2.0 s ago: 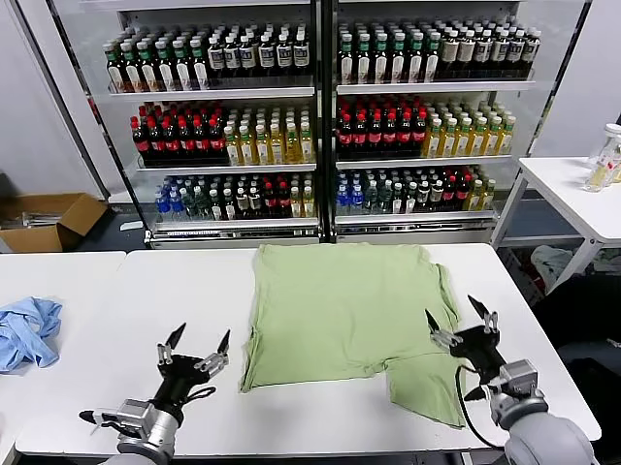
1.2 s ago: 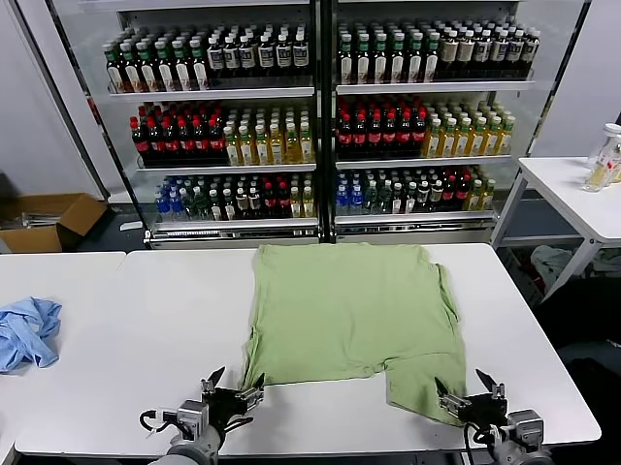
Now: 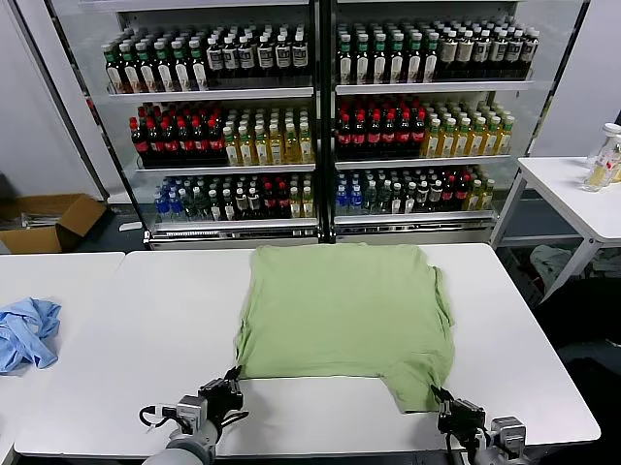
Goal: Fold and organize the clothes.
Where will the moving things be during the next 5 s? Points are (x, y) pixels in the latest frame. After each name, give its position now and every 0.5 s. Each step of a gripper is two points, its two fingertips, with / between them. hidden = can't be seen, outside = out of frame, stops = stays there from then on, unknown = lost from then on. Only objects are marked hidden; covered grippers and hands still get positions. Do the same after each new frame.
light green shirt: (349, 318) (328, 328) (316, 334) (315, 324) (315, 322) (315, 321) (315, 321) (315, 321) (311, 331) (302, 350) (299, 360)
robot's left gripper: (237, 373)/(239, 373) (207, 373)/(209, 374) (170, 391)/(172, 391) (185, 348)/(187, 348) (201, 321)/(203, 321) (186, 323)/(206, 324) (185, 345)/(219, 347) (197, 355)/(212, 356) (201, 365)/(202, 365) (182, 398)/(184, 398) (159, 409)/(179, 410)
robot's right gripper: (438, 383)/(436, 383) (438, 393)/(435, 394) (431, 384)/(428, 384) (414, 343)/(412, 343) (406, 335)/(404, 336) (420, 334)/(402, 338) (439, 361)/(401, 366) (421, 369)/(401, 371) (413, 374)/(410, 374) (416, 392)/(413, 392) (426, 383)/(406, 388)

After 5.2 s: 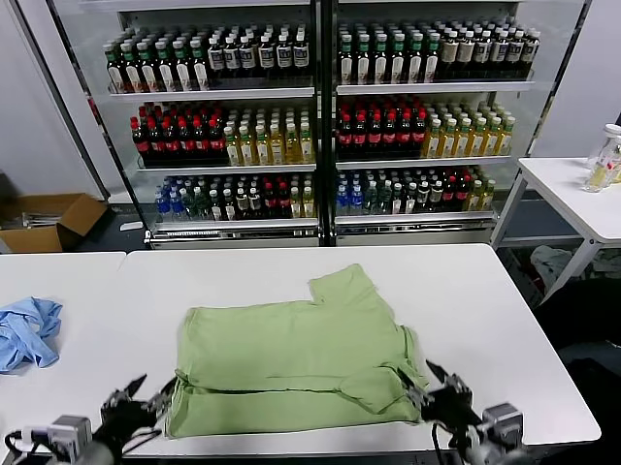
light green shirt: (299, 361) (299, 361) (299, 361) (299, 361) (299, 361) (299, 361) (298, 359) (296, 368) (295, 376) (294, 382) (294, 382)
robot's left gripper: (146, 388)/(176, 390) (147, 328)/(186, 329) (160, 307)/(194, 307) (168, 310)/(200, 311) (177, 312)/(198, 312) (191, 313)/(194, 313) (183, 300)/(185, 300) (183, 319)/(185, 319) (171, 341)/(173, 341) (169, 358)/(172, 359) (156, 351)/(180, 352)
robot's right gripper: (432, 358)/(402, 365) (410, 294)/(374, 300) (387, 263)/(356, 266) (374, 263)/(345, 265) (363, 265)/(343, 266) (356, 268)/(352, 269) (363, 256)/(361, 256) (387, 279)/(385, 279) (399, 318)/(397, 318) (403, 351)/(399, 352) (427, 347)/(401, 350)

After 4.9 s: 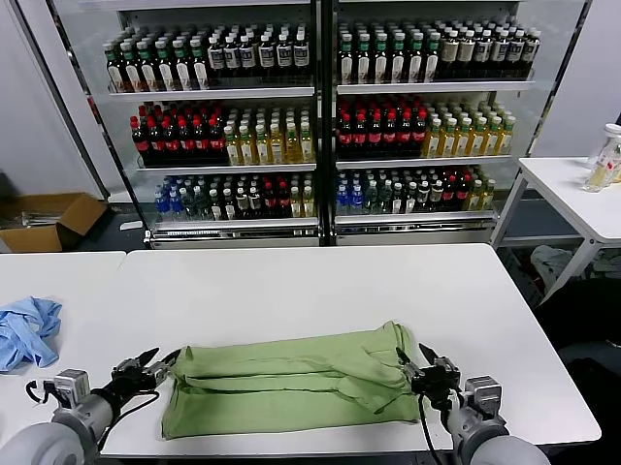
light green shirt: (294, 382) (294, 382) (294, 382) (282, 381) (228, 378) (226, 376) (223, 373) (223, 374) (222, 375) (223, 375) (175, 368)
robot's left gripper: (158, 352)/(177, 353) (156, 365)/(195, 361) (167, 380)/(192, 375) (183, 380)/(186, 379) (99, 357)/(102, 357) (108, 334)/(111, 334) (229, 343)/(231, 342) (237, 328)/(258, 323) (150, 363)/(189, 356) (157, 373)/(178, 367) (167, 365)/(169, 365)
robot's right gripper: (423, 347)/(402, 349) (437, 350)/(396, 354) (435, 350)/(395, 354) (439, 348)/(398, 352) (449, 341)/(408, 345) (455, 340)/(414, 343) (458, 341)/(416, 344) (457, 338)/(415, 341) stops

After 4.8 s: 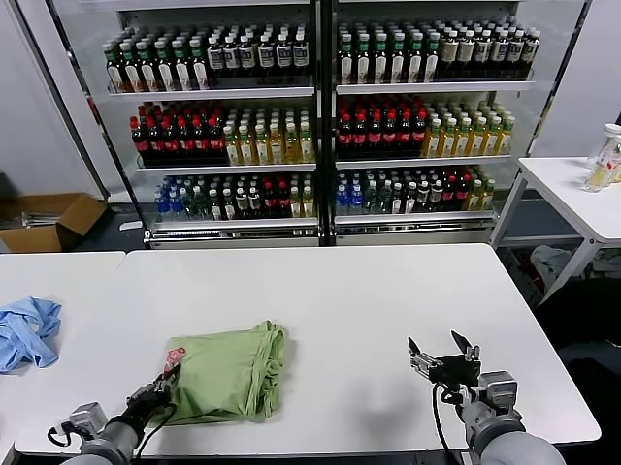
light green shirt: (223, 375) (103, 358) (162, 357) (215, 353) (260, 348) (260, 348) (260, 348) (267, 350) (284, 355) (329, 360) (333, 361)
robot's left gripper: (171, 370)/(179, 367) (95, 343)/(97, 341) (95, 311)/(97, 310) (260, 332)/(262, 331) (304, 300)/(321, 296) (208, 290)/(247, 290) (143, 295)/(187, 297) (128, 300)/(173, 303) (125, 301)/(170, 304) (147, 299)/(190, 304) (174, 289)/(216, 298)
robot's right gripper: (456, 336)/(414, 340) (461, 332)/(419, 335) (467, 334)/(424, 338) (468, 334)/(425, 337) (473, 323)/(430, 326) (410, 317)/(372, 322) (342, 356)/(306, 360) (322, 365)/(306, 365) (323, 358)/(320, 358) (393, 359)/(390, 360) (435, 338)/(416, 342)

